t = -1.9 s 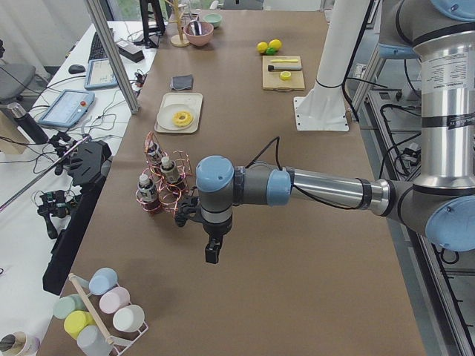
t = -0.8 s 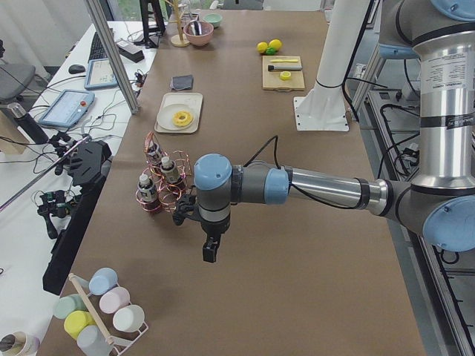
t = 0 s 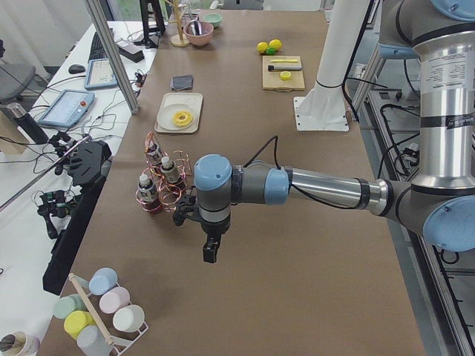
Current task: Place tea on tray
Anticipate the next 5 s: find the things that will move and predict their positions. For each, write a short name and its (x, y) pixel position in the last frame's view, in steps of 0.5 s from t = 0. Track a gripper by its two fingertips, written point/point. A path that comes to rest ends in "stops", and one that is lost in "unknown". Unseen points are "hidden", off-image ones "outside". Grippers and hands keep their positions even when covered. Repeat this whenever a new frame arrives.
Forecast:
robot's left gripper: (213, 260)/(221, 235) (213, 261)/(221, 235) (212, 260)/(221, 234) (212, 260)/(220, 234) (204, 250)/(215, 226) (183, 210)/(198, 191) (181, 184)/(194, 168) (191, 176)/(201, 156) (192, 169)/(198, 150) (179, 159)/(184, 142) (174, 165)/(180, 148)

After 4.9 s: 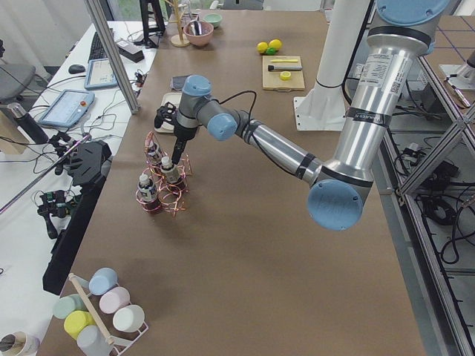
tea bottle with white cap: (172, 174) (172, 174) (172, 174) (172, 174) (171, 172) (169, 171) (171, 159) (173, 146) (192, 128) (215, 108) (226, 98)
robot's left gripper: (175, 163)/(181, 147) (169, 166)/(176, 150) (164, 168)/(170, 152) (163, 169)/(170, 154) (164, 166)/(167, 160) (158, 160)/(160, 154) (157, 143)/(159, 137) (162, 127)/(165, 121) (194, 109)/(195, 103) (216, 92)/(215, 87) (223, 80)/(222, 75)

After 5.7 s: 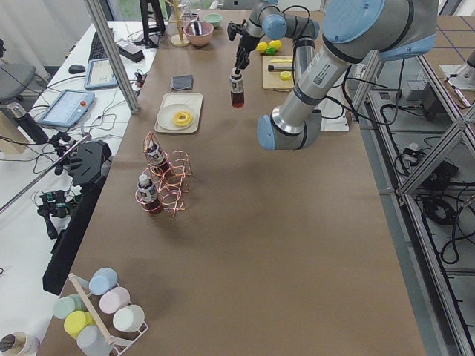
robot's left gripper: (235, 76)/(235, 72) (234, 80)/(234, 76) (235, 85)/(235, 81) (235, 87)/(234, 82) (236, 83)/(236, 72) (228, 89)/(229, 77) (210, 112)/(214, 100) (204, 155)/(211, 142) (187, 204)/(200, 186) (183, 235)/(197, 214) (194, 246)/(206, 222)
robot's right gripper: (234, 7)/(234, 1) (235, 7)/(235, 1) (235, 7)/(235, 2) (235, 7)/(235, 2) (234, 6)/(234, 1) (232, 6)/(232, 0) (228, 3)/outside (225, 8)/(226, 3) (222, 20)/(223, 16) (224, 40)/(226, 34) (234, 59)/(236, 51)

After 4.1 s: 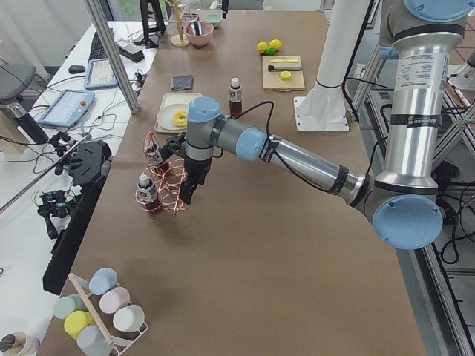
tea bottle with white cap: (235, 99) (235, 99) (235, 99) (235, 99) (235, 99) (235, 99) (235, 99) (235, 99) (234, 98) (232, 96) (215, 88)
robot's left gripper: (184, 213)/(198, 194) (185, 239)/(199, 216) (195, 247)/(207, 223) (197, 250)/(209, 226) (198, 251)/(209, 227) (198, 251)/(209, 227) (198, 251)/(209, 226) stops
robot's right gripper: (222, 25)/(223, 20) (227, 45)/(228, 38) (235, 63)/(237, 54) (238, 74)/(239, 65) (237, 82)/(238, 72) (234, 85)/(235, 76) (233, 85)/(234, 78) (233, 85)/(234, 79) (233, 84)/(234, 81) (228, 80)/(229, 77) (212, 69)/(214, 65)

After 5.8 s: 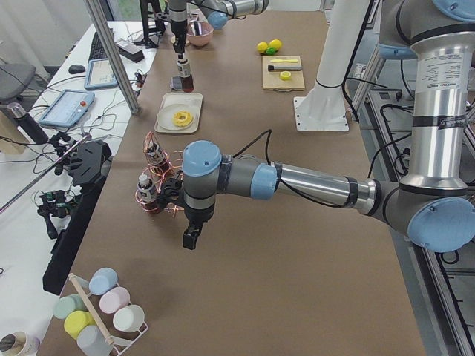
tea bottle with white cap: (186, 74) (182, 79) (180, 84) stops
robot's left gripper: (192, 247)/(203, 222) (186, 249)/(198, 224) (180, 248)/(193, 224) (180, 248)/(193, 224) (180, 248)/(193, 224) (180, 248)/(193, 223) (181, 247)/(194, 223) (180, 245)/(193, 221) (180, 244)/(193, 220) (182, 247)/(194, 223) (194, 259)/(204, 233)
robot's right gripper: (177, 59)/(179, 56) (173, 65)/(174, 62) (174, 71)/(175, 67) (175, 73)/(176, 69) (176, 68)/(179, 58) (196, 52)/(200, 41) (214, 41)/(214, 29) (219, 22)/(217, 12) (226, 7)/(225, 0) (230, 2)/outside (230, 1)/outside

